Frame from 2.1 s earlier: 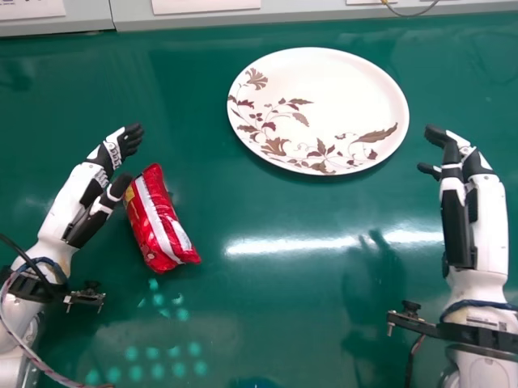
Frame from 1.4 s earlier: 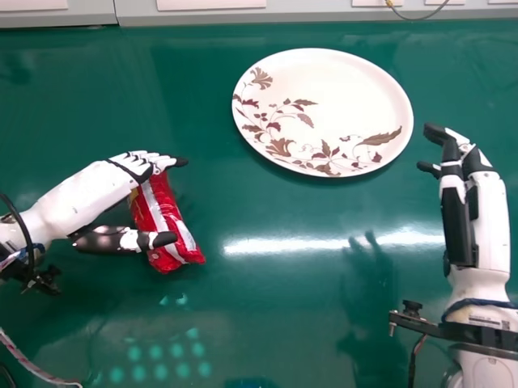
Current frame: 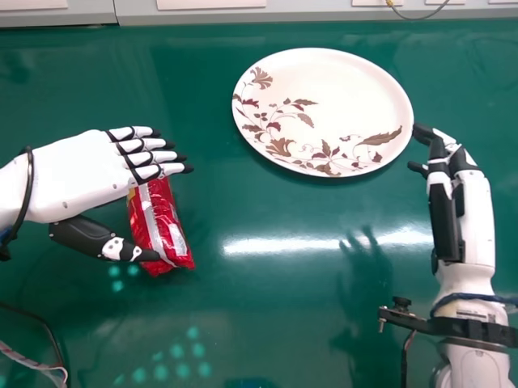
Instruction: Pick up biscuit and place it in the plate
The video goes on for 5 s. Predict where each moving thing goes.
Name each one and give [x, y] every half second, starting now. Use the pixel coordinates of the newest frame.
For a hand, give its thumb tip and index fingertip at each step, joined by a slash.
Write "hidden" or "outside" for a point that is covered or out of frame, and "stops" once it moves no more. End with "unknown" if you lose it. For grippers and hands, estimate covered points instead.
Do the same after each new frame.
red biscuit packet: [158, 221] [159, 220] [160, 218] [162, 212] [167, 211] [165, 210] [169, 208] [175, 205] [181, 203] [188, 205] [200, 200]
left robot hand: [161, 256]/[193, 169] [157, 264]/[200, 177] [152, 263]/[200, 198] [155, 257]/[201, 199] [148, 263]/[197, 204] [132, 273]/[190, 206] [142, 264]/[197, 204] [161, 251]/[210, 200] [179, 243]/[217, 197] [197, 242]/[217, 197] [215, 237]/[226, 188]

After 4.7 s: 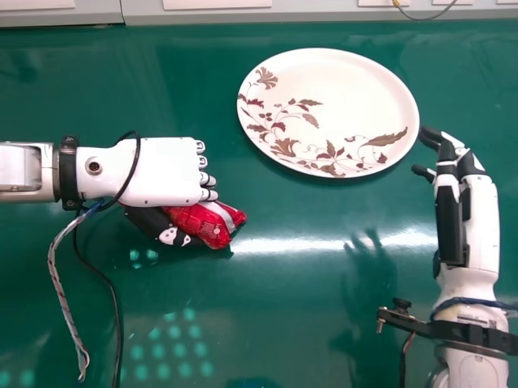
red biscuit packet: [191, 205] [206, 197] [237, 158] [279, 99] [325, 65] [330, 60] [321, 67] [317, 74] [319, 67] [330, 88] [333, 95]
left robot hand: [204, 242]/[217, 196] [222, 234]/[233, 183] [261, 192]/[264, 136] [312, 129]/[305, 66] [366, 85]/[349, 28] [373, 74]/[352, 24] [361, 80]/[342, 36] [355, 86]/[337, 45] [346, 86]/[338, 40] [335, 85]/[336, 34] [324, 61]/[332, 10]
right robot hand: [412, 168]/[419, 135] [415, 163]/[423, 130] [417, 161]/[426, 127] [419, 160]/[427, 127] [427, 157]/[435, 125] [433, 156]/[441, 123] [434, 155]/[442, 123] [433, 156]/[441, 124] [432, 159]/[440, 126] [431, 160]/[440, 127] [429, 162]/[438, 129]

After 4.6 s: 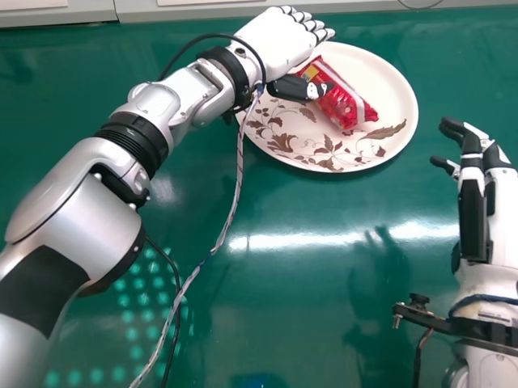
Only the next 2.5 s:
left robot hand: [333, 85]/[335, 33] [322, 55]/[332, 4] [284, 28]/[283, 1] [247, 29]/[244, 7] [210, 47]/[213, 20] [173, 65]/[182, 32]
right robot hand: [431, 160]/[439, 127] [428, 162]/[438, 129] [426, 163]/[437, 130] [430, 162]/[441, 129] [438, 160]/[450, 127] [446, 158]/[458, 125]

